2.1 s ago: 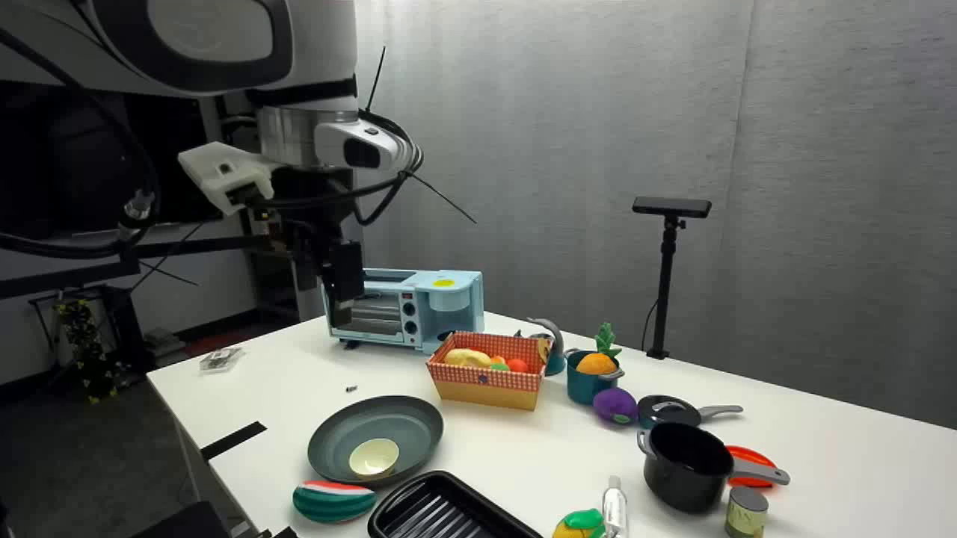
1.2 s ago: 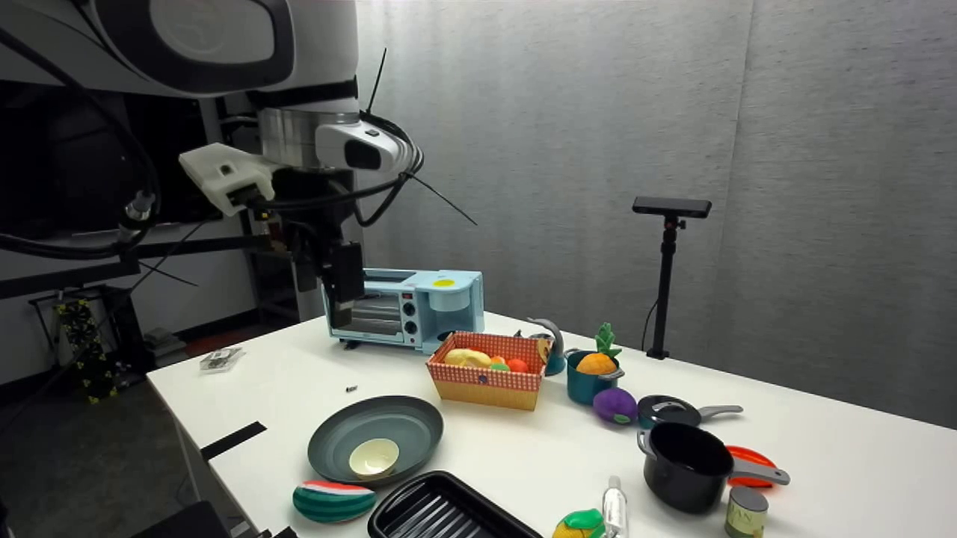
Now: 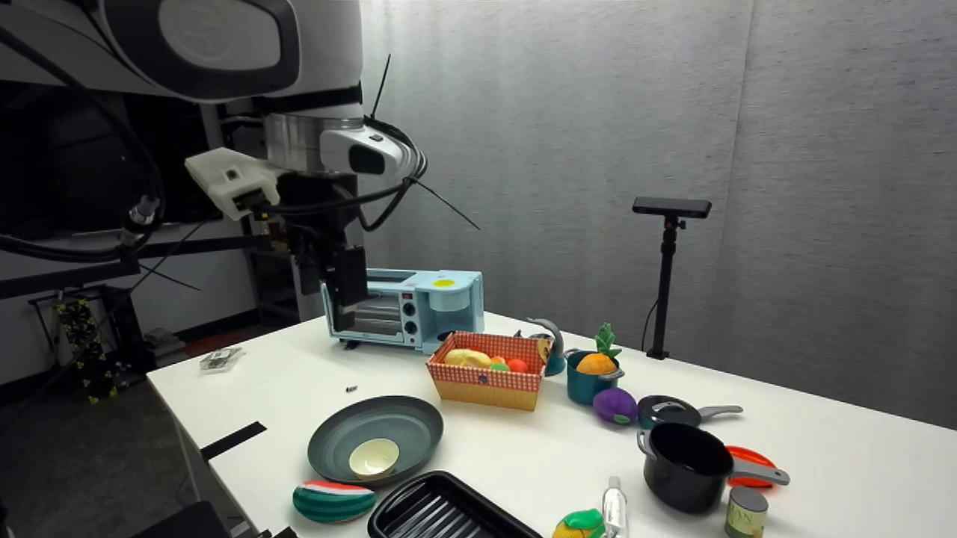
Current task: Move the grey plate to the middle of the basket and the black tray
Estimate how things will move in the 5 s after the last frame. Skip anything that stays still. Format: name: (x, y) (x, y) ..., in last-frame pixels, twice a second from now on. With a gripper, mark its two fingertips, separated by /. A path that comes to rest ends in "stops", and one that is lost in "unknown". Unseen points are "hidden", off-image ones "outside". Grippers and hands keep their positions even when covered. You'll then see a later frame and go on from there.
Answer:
gripper: (345, 327)/(314, 295) (375, 323)/(342, 294) (391, 346)/(356, 320) (398, 383)/(361, 360) (401, 422)/(363, 402) (400, 436)/(360, 418) (394, 430)/(351, 415) (393, 423)/(346, 409) (390, 423)/(343, 409) (380, 429)/(335, 415) (372, 449)/(328, 436)

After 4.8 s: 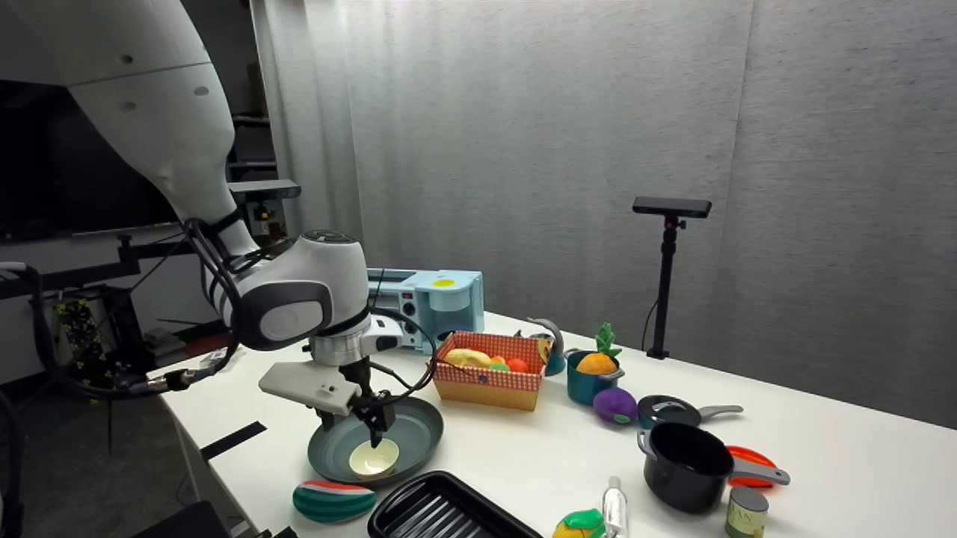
grey plate: (375, 439) (375, 439) (375, 441) (375, 441) (374, 444) (399, 440) (424, 433) (456, 429) (470, 432) (478, 436) (511, 447)
small cream bowl: (374, 457) (374, 457) (372, 460) (378, 461) (393, 456) (426, 447) (449, 443) (480, 441) (501, 441) (516, 440) (556, 445)
gripper: (375, 441)/(331, 427) (369, 462)/(326, 449) (369, 474)/(326, 461) (384, 471)/(343, 459) (401, 470)/(362, 456) (438, 460)/(402, 445) (458, 456)/(424, 440) (493, 458)/(461, 441) (513, 461)/(484, 443) (524, 459)/(499, 438) (584, 442)/(556, 420)

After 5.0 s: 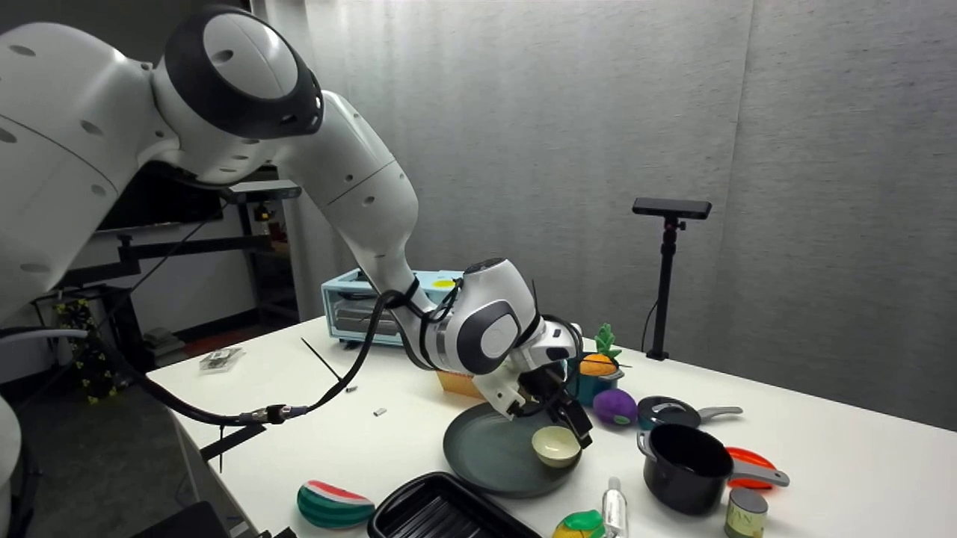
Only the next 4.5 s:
gripper: (584, 442)/(556, 420) (593, 426)/(565, 403) (583, 404)/(555, 381) stops

